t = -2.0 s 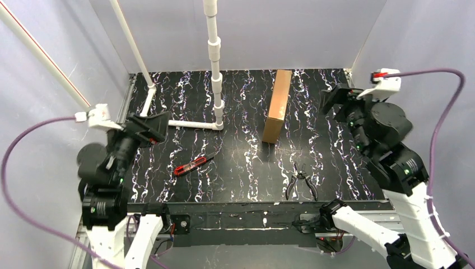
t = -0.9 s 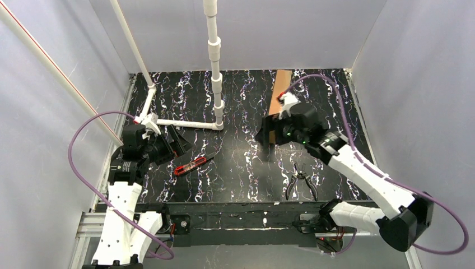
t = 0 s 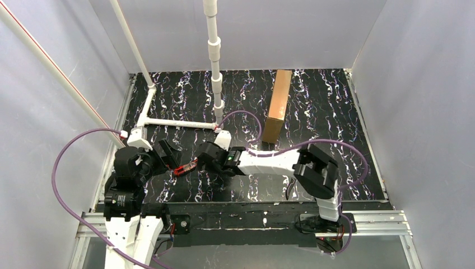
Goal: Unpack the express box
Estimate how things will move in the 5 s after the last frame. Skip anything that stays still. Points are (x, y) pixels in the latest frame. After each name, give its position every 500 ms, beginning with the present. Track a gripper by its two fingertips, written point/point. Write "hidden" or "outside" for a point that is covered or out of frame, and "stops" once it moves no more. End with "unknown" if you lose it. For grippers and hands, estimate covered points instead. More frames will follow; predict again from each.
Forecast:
red utility knife: (192, 165) (192, 165) (200, 168) (215, 172) (235, 176) (235, 176) hidden (237, 169) (240, 169) (240, 161) (235, 156)
robot's left gripper: (161, 156)/(182, 152) (158, 156)/(179, 152) (155, 157)/(176, 151) (159, 156)/(180, 151) (176, 156)/(193, 152) (179, 155)/(197, 152) (180, 155)/(197, 153) (181, 155)/(198, 153) (202, 176)/(211, 166) (220, 165)/(228, 157) (227, 157)/(233, 153)
robot's right gripper: (199, 164)/(218, 166) (196, 158)/(213, 165) (199, 158)/(209, 162) (224, 159)/(224, 159) (231, 159)/(244, 154) (231, 181)/(249, 171) (228, 186)/(245, 177) (236, 176)/(244, 173) (242, 177)/(250, 172) (237, 166)/(246, 161) (234, 163)/(243, 159)

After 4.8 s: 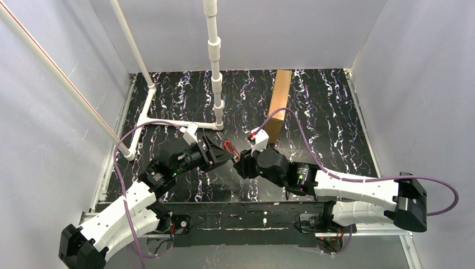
red utility knife: (235, 155) (235, 157) (237, 156) (236, 157) (231, 161) (229, 167) (229, 172) (227, 174) (228, 173) (230, 170) (231, 164)
brown cardboard box: (277, 106) (277, 106) (277, 106) (277, 106) (277, 106) (277, 106) (276, 106) (275, 112) (263, 118) (258, 120) (258, 120)
robot's left gripper: (228, 159)/(234, 156) (229, 156)/(232, 153) (234, 153)/(235, 152) (227, 146)/(229, 145) (231, 155)/(232, 154) (227, 161)/(228, 161) (226, 163)/(227, 163) (225, 165)/(227, 165) (227, 165)/(228, 164) (227, 166)/(229, 165) (231, 151)/(232, 151)
robot's right gripper: (235, 164)/(243, 159) (234, 165)/(242, 160) (235, 166)/(247, 159) (248, 142)/(271, 130) (270, 109)/(294, 108) (272, 91)/(294, 95) (271, 98)/(286, 100) (265, 109)/(280, 108) (252, 115)/(269, 114) (247, 119)/(268, 116) (260, 124)/(281, 117)

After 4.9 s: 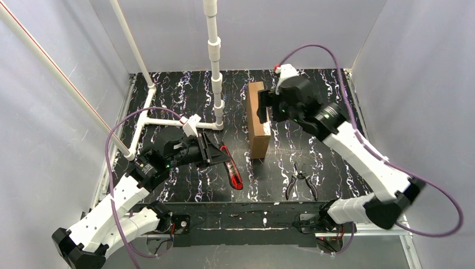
red utility knife: (231, 166) (231, 144) (227, 124) (219, 113) (215, 111) (214, 111) (263, 111) (321, 111) (325, 119) (329, 127) (323, 136)
robot's left gripper: (229, 158)/(230, 158) (233, 135)/(234, 135) (217, 112)/(218, 112) (210, 106)/(210, 106) (205, 105)/(205, 105) (207, 106)/(206, 106) (207, 111)/(206, 111) (204, 133)/(217, 126) (243, 122)/(266, 123) (252, 115)/(274, 120) (254, 118)/(270, 125)
robot's right gripper: (258, 112)/(281, 107) (248, 145)/(261, 140) (243, 152)/(246, 142) (224, 117)/(226, 115) (221, 108)/(222, 107) (216, 107)/(217, 108) (217, 109)/(219, 109) (310, 99)/(317, 100) (326, 116)/(333, 116) (333, 123)/(340, 122) (320, 136)/(326, 133)

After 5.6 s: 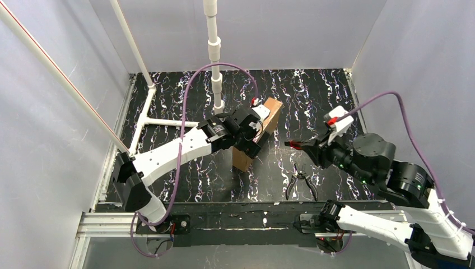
red utility knife: (304, 146) (289, 141) (273, 138) (257, 135) (255, 137) (254, 138) (251, 141) (249, 144) (249, 145) (248, 148) (248, 149)
robot's left gripper: (239, 134)/(256, 150) (205, 147)/(225, 161) (217, 161)/(233, 174) (230, 153)/(245, 169) (236, 148)/(249, 160) (237, 149)/(247, 158) stops
robot's right gripper: (301, 145)/(306, 141) (291, 142)/(296, 138) (257, 137)/(262, 133) (255, 133)/(260, 129) (256, 133)/(261, 128) (250, 138)/(255, 133) (247, 142)/(251, 137) (244, 145)/(248, 140) (245, 146)/(249, 141) (244, 150)/(248, 145) (245, 150)/(249, 145)

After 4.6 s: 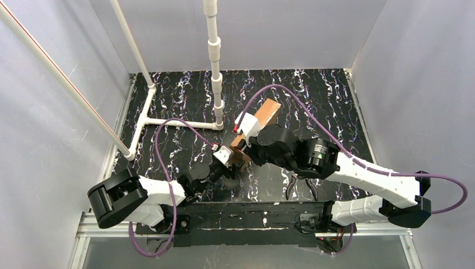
robot's right gripper: (244, 150)/(248, 144) (245, 150)/(249, 145) (250, 151)/(254, 145) (247, 153)/(251, 147) (245, 152)/(249, 147) (244, 151)/(248, 146) (245, 152)/(249, 146) (244, 153)/(248, 148) (246, 153)/(250, 148) (246, 156)/(251, 151) (251, 158)/(256, 153)

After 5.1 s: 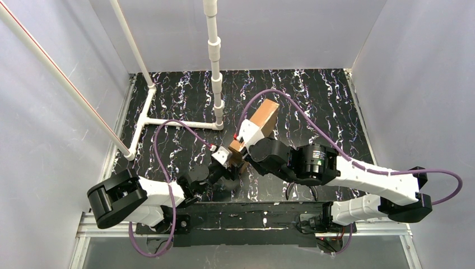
red utility knife: hidden (255, 155) (259, 148) (266, 139) hidden hidden (329, 139) (320, 140) (309, 142) (291, 138) (283, 135)
brown cardboard box: (254, 135) (253, 135) (253, 136) (252, 136) (252, 137) (252, 137) (252, 137) (239, 148) (224, 161) hidden (229, 160)
robot's left gripper: (234, 151)/(244, 160) (233, 152)/(243, 161) (233, 152)/(243, 161) (229, 153)/(244, 166) (227, 142)/(243, 156) (257, 109)/(279, 123) (263, 102)/(282, 116) (258, 107)/(273, 120) (261, 118)/(269, 128) (235, 145)/(239, 159) (238, 149)/(242, 162)
robot's right gripper: (250, 158)/(255, 153) (255, 160)/(259, 156) (259, 154)/(264, 149) (271, 137)/(277, 133) (306, 124)/(313, 123) (321, 133)/(327, 133) (328, 137)/(334, 138) (320, 141)/(326, 142) (315, 142)/(321, 142) (303, 141)/(308, 141) (286, 137)/(291, 135)

